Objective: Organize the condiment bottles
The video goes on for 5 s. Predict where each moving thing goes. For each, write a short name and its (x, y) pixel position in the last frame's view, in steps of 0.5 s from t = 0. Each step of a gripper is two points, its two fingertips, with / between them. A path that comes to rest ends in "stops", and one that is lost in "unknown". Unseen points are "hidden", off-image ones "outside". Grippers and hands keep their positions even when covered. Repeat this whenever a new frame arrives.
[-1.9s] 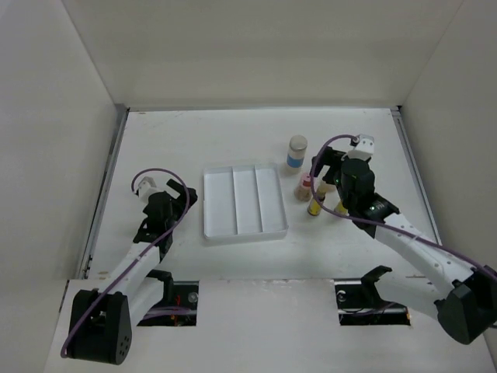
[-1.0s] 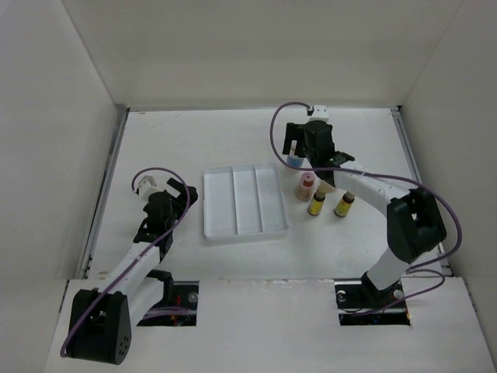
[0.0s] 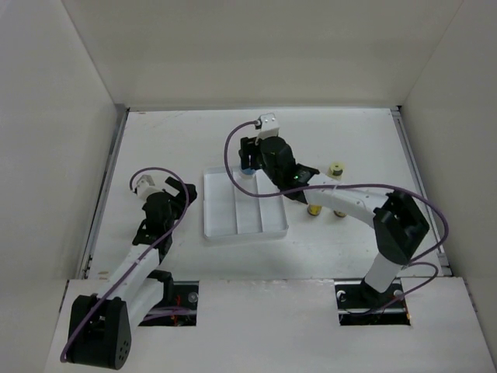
small yellow-label bottle: (317, 201) (317, 201) (317, 201) (316, 201) (312, 194) (279, 177) (268, 171) (267, 171) (267, 171) hidden (267, 171)
pink-capped spice jar: hidden hidden (305, 186) (305, 186) (305, 186) hidden hidden (305, 186) (296, 183) (266, 186) (248, 190)
robot's right gripper: (241, 150)/(258, 146) (236, 158)/(258, 152) (307, 162)/(325, 163) (312, 182)/(326, 183) (318, 181)/(327, 182) (272, 160)/(280, 159) (260, 156)/(277, 154) (296, 161)/(320, 163) (301, 177)/(315, 178) (253, 176)/(267, 174) (240, 186)/(254, 182)

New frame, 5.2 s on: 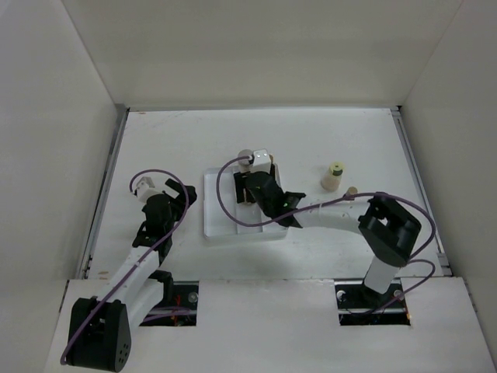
small yellow-label bottle: (345, 203) (345, 203) (344, 203) (310, 201) (263, 204) (245, 211) stops
beige shaker with pale yellow cap: (332, 176) (332, 176) (332, 176) (332, 176) (332, 176) (332, 176) (332, 176) (318, 179) (280, 186) (270, 201) (269, 202)
robot's right gripper: (238, 186)/(258, 180) (331, 169)/(353, 177) (347, 186)/(362, 192) (317, 188)/(327, 189) (245, 193)/(254, 190) (235, 199)/(256, 191) (323, 153)/(346, 160) (330, 168)/(343, 172) (277, 182)/(292, 180) (264, 199)/(282, 196) (298, 169)/(323, 173)

